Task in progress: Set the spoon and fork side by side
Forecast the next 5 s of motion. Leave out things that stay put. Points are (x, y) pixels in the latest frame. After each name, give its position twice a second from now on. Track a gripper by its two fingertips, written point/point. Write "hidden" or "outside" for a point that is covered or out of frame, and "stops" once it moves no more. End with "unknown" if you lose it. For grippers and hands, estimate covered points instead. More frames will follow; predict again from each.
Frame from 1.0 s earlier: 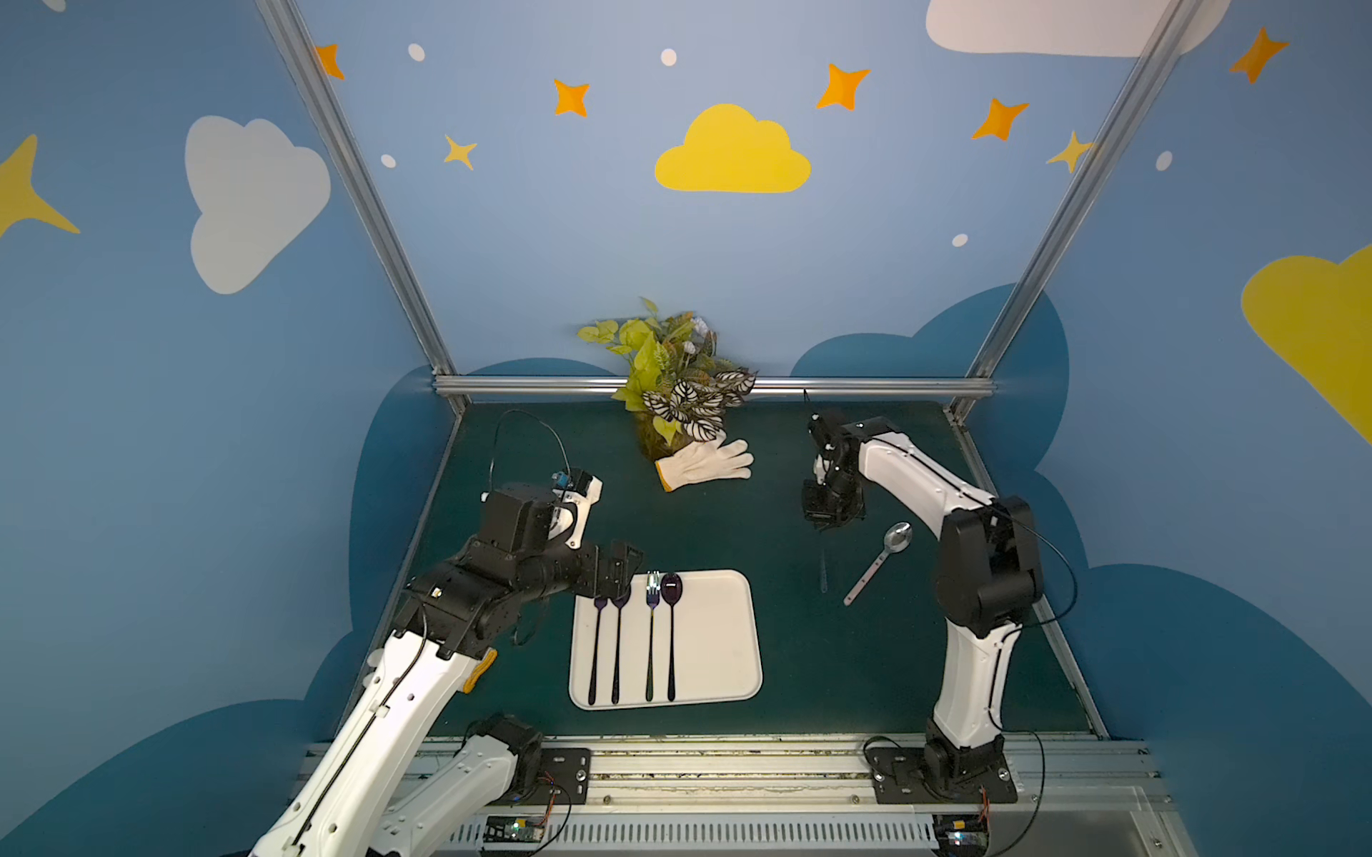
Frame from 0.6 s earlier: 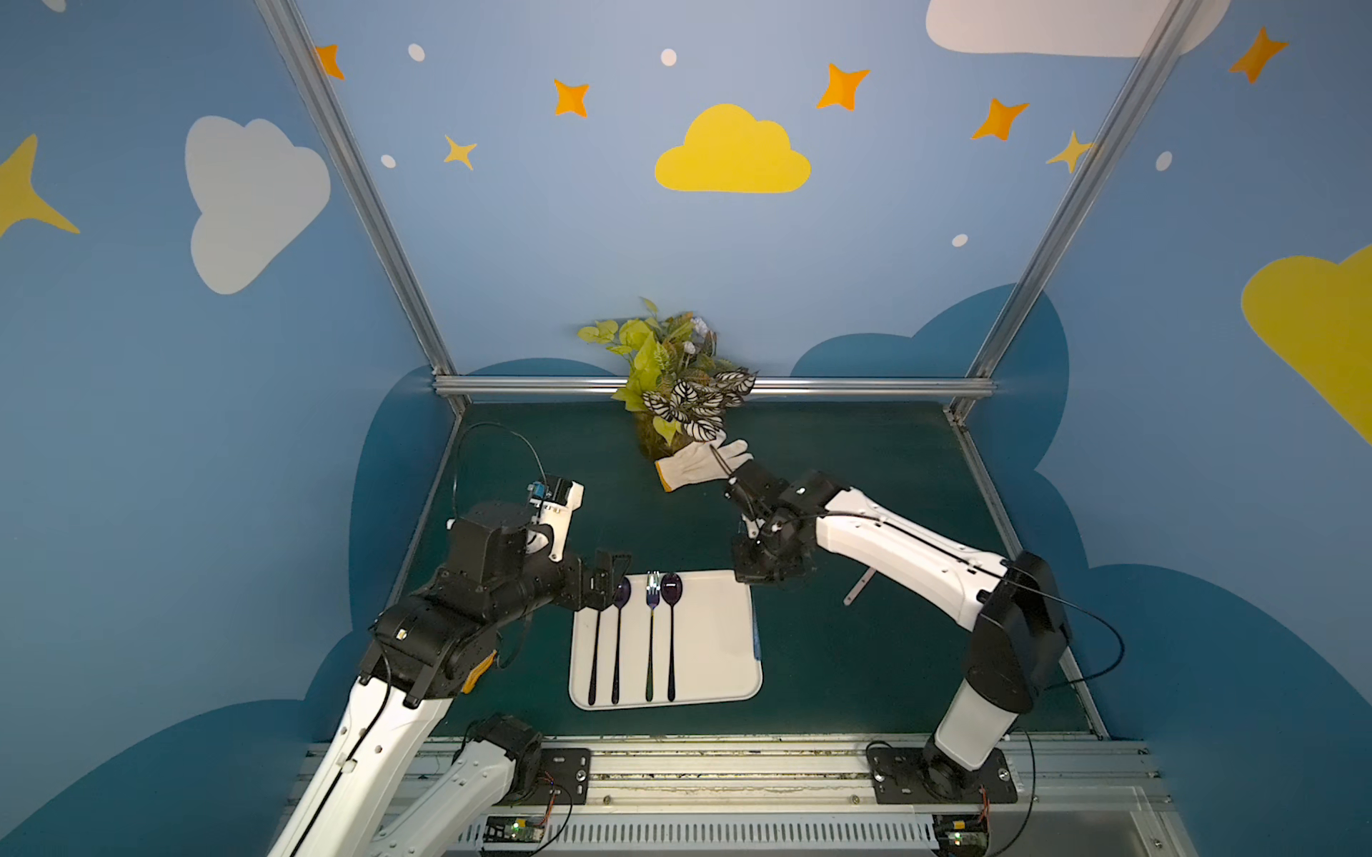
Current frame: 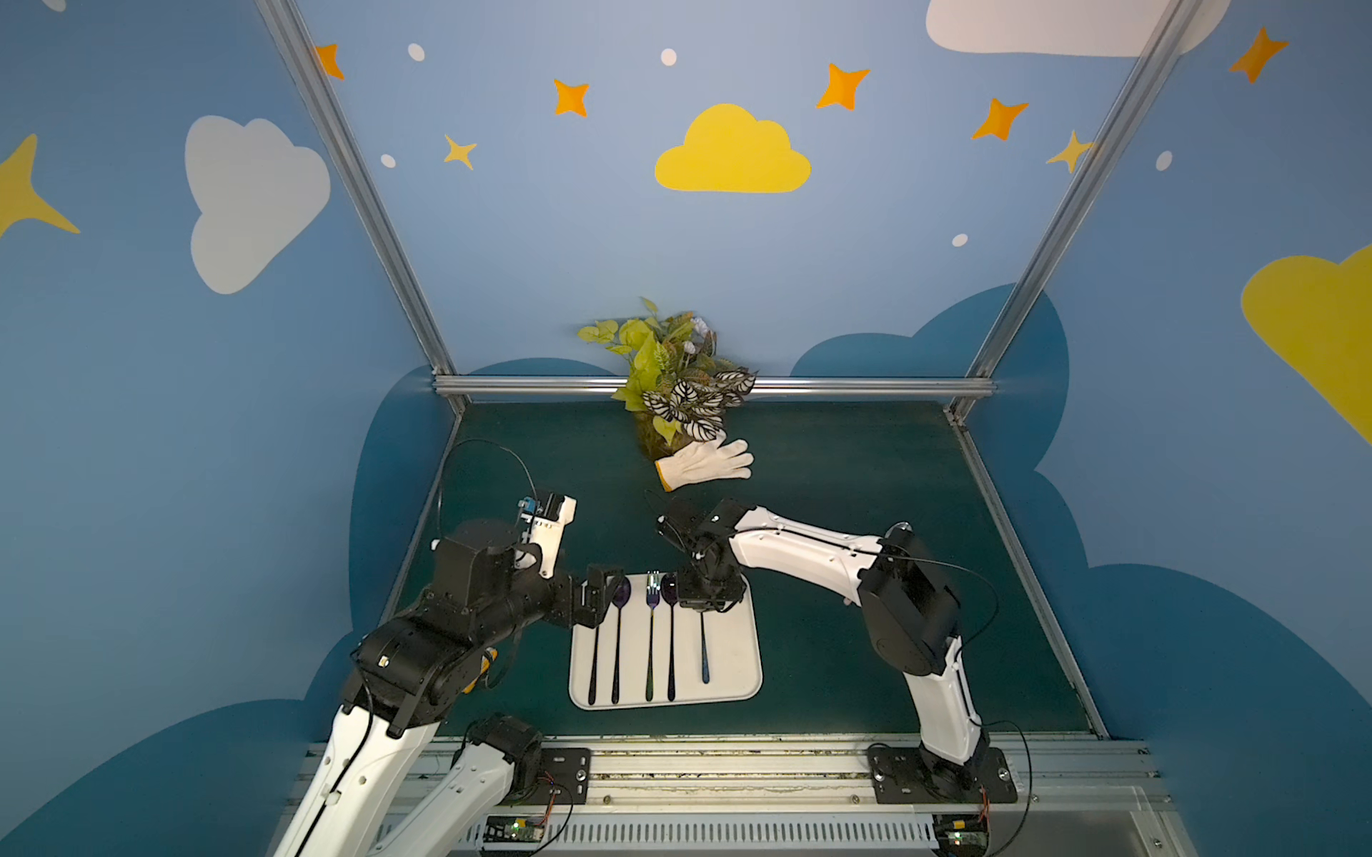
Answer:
silver spoon with pink handle: (879, 561) (879, 561) (879, 561) (879, 561) (879, 561) (879, 561) (876, 561) (865, 561) (801, 584) (733, 625) (723, 627)
robot's right gripper: (698, 607)/(699, 607) (701, 613)/(702, 614) (701, 615)/(702, 615) (698, 616)/(706, 616) (734, 584)/(756, 588) (873, 556)/(893, 568) (865, 563)/(880, 572) (867, 567)/(872, 570) (793, 578)/(798, 578) (719, 636)/(725, 635) (717, 635)/(723, 635)

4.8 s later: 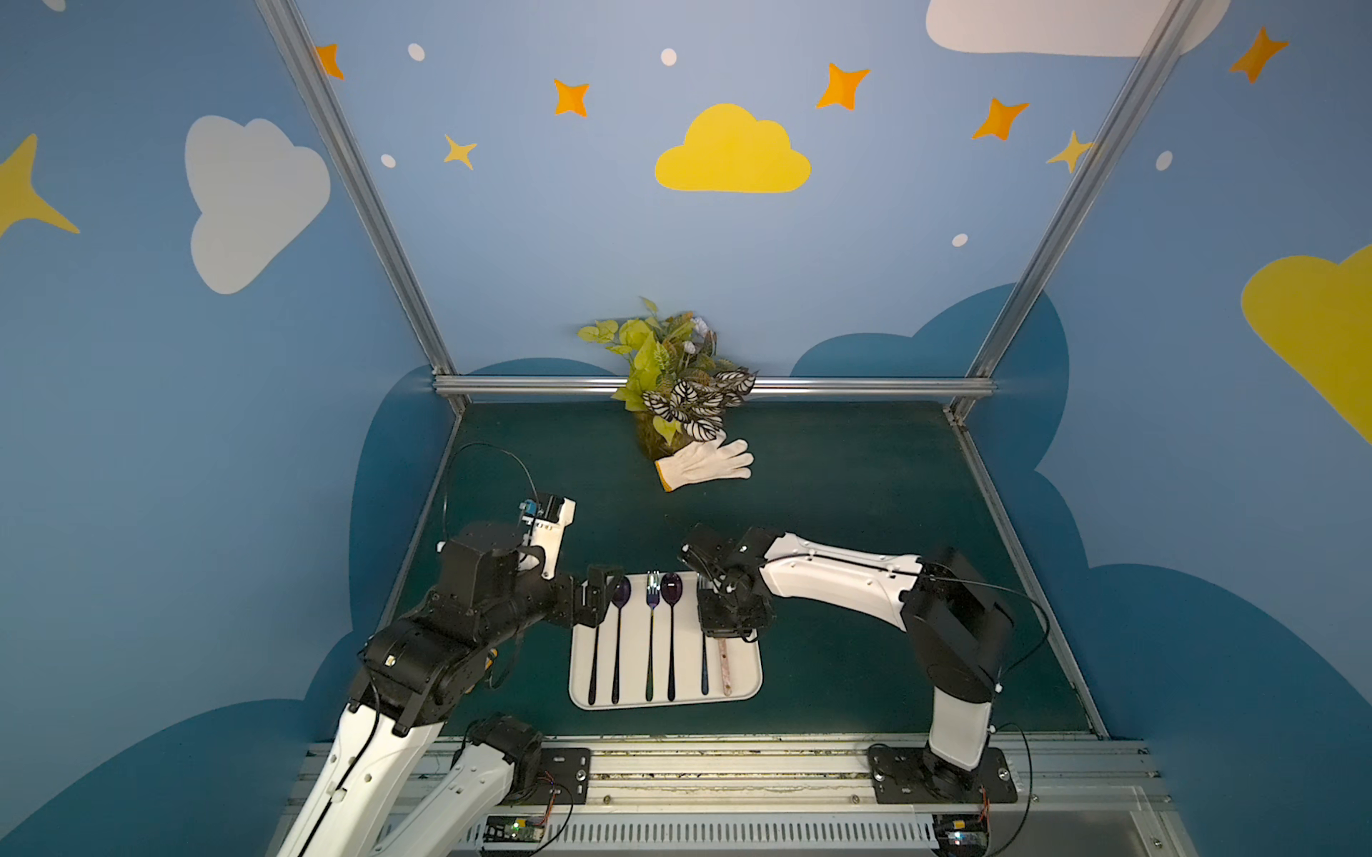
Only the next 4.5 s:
robot's left gripper: (564, 555)/(621, 570) (565, 554)/(622, 571) (567, 554)/(624, 571) (568, 554)/(624, 571) (566, 552)/(622, 569) (563, 535)/(621, 551) (536, 518)/(591, 522) (545, 528)/(595, 535) (550, 528)/(599, 536) (546, 512)/(596, 518)
robot's right gripper: (716, 634)/(721, 633) (719, 633)/(725, 633) (720, 632)/(725, 632) (719, 631)/(726, 632) (722, 629)/(735, 629) (732, 572)/(771, 573) (910, 489)/(965, 503) (891, 526)/(942, 533) (884, 520)/(933, 525) (885, 516)/(935, 522)

